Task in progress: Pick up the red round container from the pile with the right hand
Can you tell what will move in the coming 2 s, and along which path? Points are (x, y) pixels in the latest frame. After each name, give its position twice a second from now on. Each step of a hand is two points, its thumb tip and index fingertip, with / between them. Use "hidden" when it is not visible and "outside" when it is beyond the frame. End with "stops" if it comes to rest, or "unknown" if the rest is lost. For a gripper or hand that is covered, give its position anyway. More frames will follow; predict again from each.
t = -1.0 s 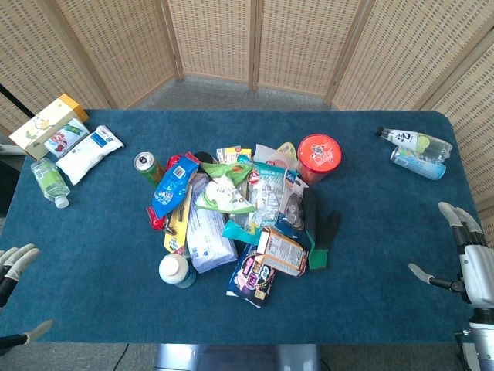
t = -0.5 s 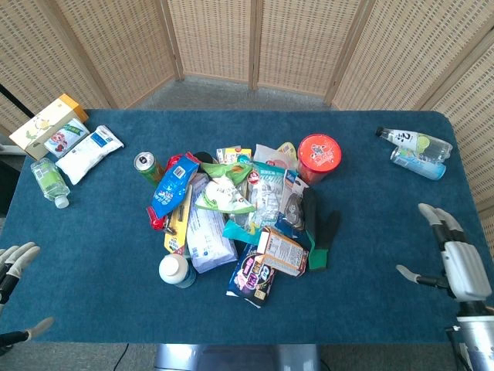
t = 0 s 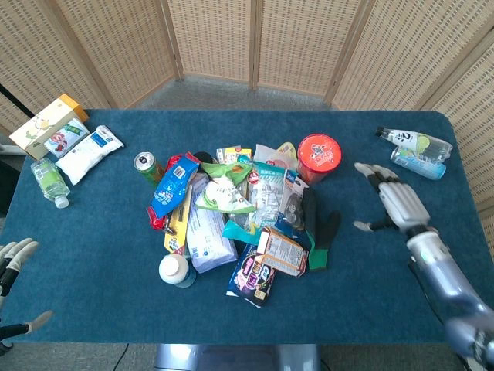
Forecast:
red round container: (318, 158) (317, 158) (316, 156) (314, 152) (313, 138)
left hand: (52, 312)/(38, 243) (47, 305)/(30, 238) (43, 299)/(24, 233) (45, 297)/(27, 232) (42, 297)/(23, 230)
right hand: (354, 223)/(355, 165) (330, 183)/(327, 130) (319, 174)/(315, 124) (316, 169)/(312, 122) (314, 160)/(311, 107)

